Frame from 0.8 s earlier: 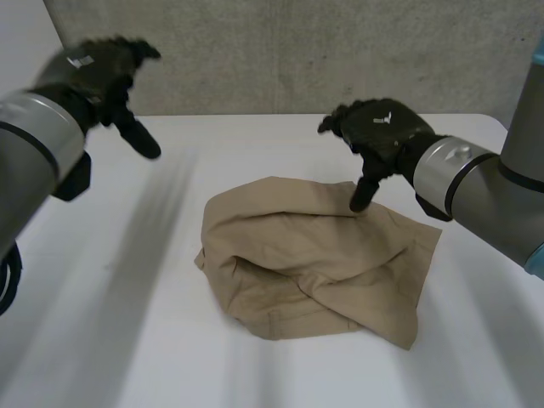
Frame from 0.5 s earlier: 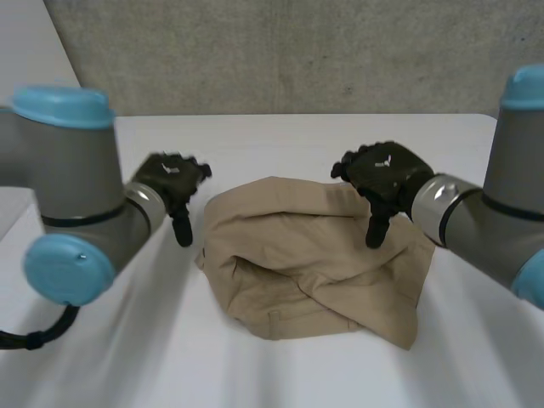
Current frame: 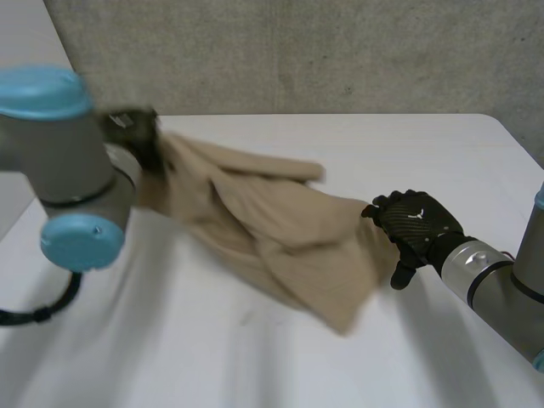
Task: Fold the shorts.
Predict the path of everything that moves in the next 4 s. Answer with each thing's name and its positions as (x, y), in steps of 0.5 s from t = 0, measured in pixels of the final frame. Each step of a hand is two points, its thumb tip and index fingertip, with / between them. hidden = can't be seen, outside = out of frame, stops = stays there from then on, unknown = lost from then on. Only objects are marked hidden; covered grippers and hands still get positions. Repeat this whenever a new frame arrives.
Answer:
khaki shorts: (270, 225) (217, 151) (272, 252) (272, 252) (272, 250) (273, 231) (260, 245) (245, 267) (234, 272)
left black-gloved robot hand: (165, 173)/(159, 145) (302, 168)/(326, 102) (199, 159)/(212, 55) (146, 165)/(159, 62) (183, 271)/(199, 198) (173, 224)/(183, 184) (176, 173)/(181, 149) (197, 238)/(206, 193) (209, 338)/(226, 254)
right black-gloved robot hand: (398, 285)/(364, 214) (399, 283)/(366, 211) (434, 189)/(422, 104) (442, 157)/(438, 66) (399, 242)/(367, 190) (397, 227)/(370, 200) (378, 188)/(368, 165) (360, 201)/(337, 165) (362, 229)/(309, 173)

